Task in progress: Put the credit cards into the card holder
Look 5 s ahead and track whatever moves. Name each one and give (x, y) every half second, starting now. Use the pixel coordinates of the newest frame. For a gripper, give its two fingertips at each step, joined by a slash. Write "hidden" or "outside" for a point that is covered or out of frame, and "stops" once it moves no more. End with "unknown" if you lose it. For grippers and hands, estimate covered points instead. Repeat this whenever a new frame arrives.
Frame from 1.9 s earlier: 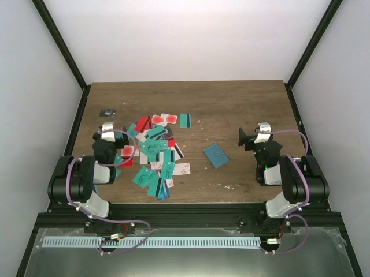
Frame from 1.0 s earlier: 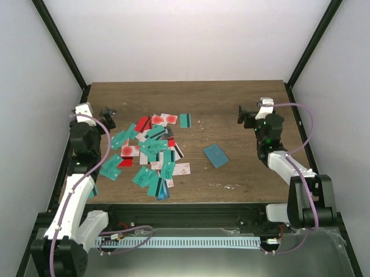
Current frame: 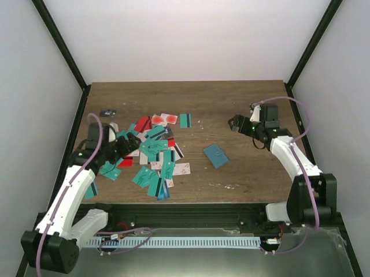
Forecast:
blue card holder: (216, 156) (215, 156) (214, 156) (213, 156) (212, 156) (212, 156) (212, 156) (214, 155) (212, 146) (209, 132) (209, 131)
robot's left gripper: (125, 151)/(141, 140) (163, 154)/(178, 147) (180, 151)/(196, 146) (168, 129)/(186, 126) (184, 144)/(199, 141) (200, 158)/(209, 157) (203, 158)/(208, 158) (207, 156)/(208, 156) (209, 147)/(209, 147) (201, 133)/(201, 133) (201, 132)/(201, 132)
robot's right gripper: (229, 121)/(245, 127) (222, 149)/(232, 153) (215, 157)/(222, 161) (222, 152)/(231, 156) (224, 150)/(234, 154) (223, 156)/(233, 160) (222, 158)/(232, 162) (222, 158)/(232, 162) (218, 148)/(232, 153) (216, 141)/(223, 146) (215, 138)/(218, 142)

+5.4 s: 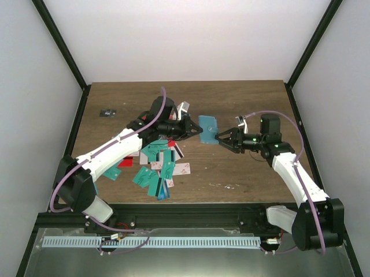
robot's left gripper: (202, 131)/(202, 131) (203, 134)/(203, 134) (202, 135)/(202, 135) (199, 139)/(203, 137) (178, 131)/(188, 127) (188, 130)/(191, 128) (200, 132)/(200, 131) (202, 131)/(202, 131) (201, 127)/(201, 127) (204, 132)/(205, 132) (206, 135)/(206, 135)
robot's right gripper: (215, 137)/(218, 142) (214, 138)/(217, 142) (212, 139)/(213, 142) (211, 143)/(212, 144) (211, 143)/(212, 143) (212, 138)/(211, 138) (211, 138)/(210, 138) (210, 132)/(210, 134) (210, 135)/(222, 136) stops

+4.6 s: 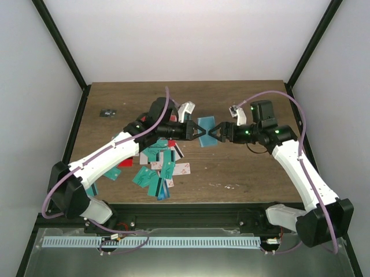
blue card holder: (208, 132) (208, 135) (208, 135) (205, 140) (197, 144) (196, 149) (203, 148) (206, 152) (207, 151) (209, 152) (209, 157)
robot's left gripper: (205, 132)/(205, 132) (206, 135)/(206, 135) (206, 136)/(207, 136) (204, 138)/(205, 138) (192, 145)/(192, 145) (193, 149)/(194, 149) (200, 147)/(201, 147) (203, 152)/(204, 152) (205, 151)/(205, 151) (207, 149)/(208, 149) (207, 155)/(207, 155)
robot's right gripper: (209, 133)/(222, 135) (209, 135)/(223, 136) (210, 136)/(224, 137) (210, 138)/(224, 139) (219, 151)/(235, 154) (215, 139)/(229, 141) (214, 139)/(227, 142) (220, 151)/(229, 156) (217, 154)/(224, 158) (219, 157)/(221, 158) (220, 162)/(221, 162)

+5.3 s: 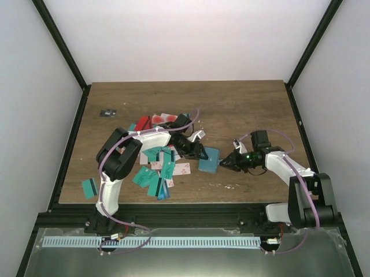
robot's left gripper: (203, 159)/(207, 158) (193, 154)/(205, 156) (202, 154)/(215, 159) (201, 157)/(214, 161) (199, 153)/(211, 157) (195, 145)/(204, 147) (199, 150)/(200, 150) (194, 158)/(196, 158) (194, 159)/(198, 159) (194, 156)/(200, 156) (189, 157)/(195, 157)
robot's right gripper: (221, 164)/(221, 164) (220, 163)/(220, 164) (220, 163)/(220, 163) (220, 163)/(220, 163) (222, 165)/(222, 165) (224, 168)/(224, 168) (228, 167)/(228, 167) (231, 157)/(232, 158) (229, 149)/(237, 153) (215, 149)/(223, 152) (196, 159)/(204, 161)

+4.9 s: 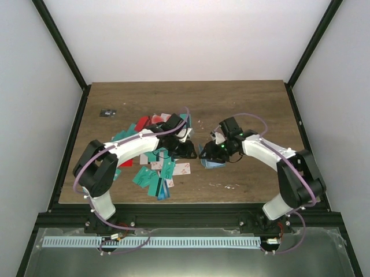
blue credit card: (162, 190) (162, 190) (162, 190) (162, 190) (162, 190) (163, 191) (173, 197) (183, 203) (187, 202) stops
teal card with black stripe: (156, 186) (156, 186) (156, 186) (156, 186) (156, 186) (158, 188) (170, 194) (181, 198) (184, 196) (183, 191) (182, 190)
robot's left gripper: (190, 157)/(196, 157) (166, 159)/(176, 159) (157, 162)/(172, 164) (155, 165)/(170, 168) (147, 177)/(163, 179) (151, 186)/(166, 187) (163, 191)/(176, 193) (181, 198)/(192, 199) (180, 195)/(191, 195) (177, 189)/(188, 190) (177, 190)/(187, 191)
robot's right gripper: (199, 157)/(207, 160) (192, 166)/(200, 167) (190, 159)/(198, 161) (194, 164)/(203, 166) (195, 169)/(203, 172) (197, 170)/(204, 173) (198, 174)/(205, 176) (205, 185)/(212, 187) (208, 200)/(214, 204) (196, 208)/(203, 211) (189, 205)/(196, 208)

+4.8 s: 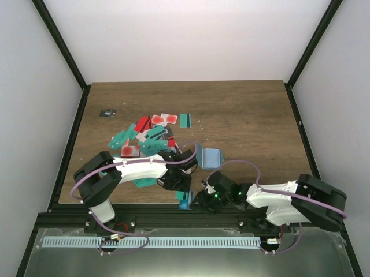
blue credit card: (186, 200) (186, 200) (186, 200) (185, 198) (196, 199) (200, 171) (211, 137) (208, 131) stops
teal card with black stripe: (182, 190) (182, 190) (182, 190) (180, 188) (173, 185) stops
overlapping teal cards: (144, 178) (143, 178) (143, 178) (133, 181) (127, 182) stops
robot's left gripper: (177, 190)/(187, 191) (177, 190)/(187, 191) (177, 190)/(186, 191) (176, 188)/(185, 189) (167, 185)/(175, 185) (167, 163)/(182, 162) (173, 131)/(185, 130) (192, 127)/(197, 127) (195, 130)/(197, 131) (198, 131)/(200, 131) (201, 132)/(201, 132)
robot's right gripper: (190, 207)/(197, 210) (188, 205)/(194, 207) (187, 206)/(191, 207) (187, 205)/(187, 205) (197, 206)/(197, 206) (200, 176)/(200, 176) (212, 145)/(212, 145) (211, 140)/(211, 140) stops

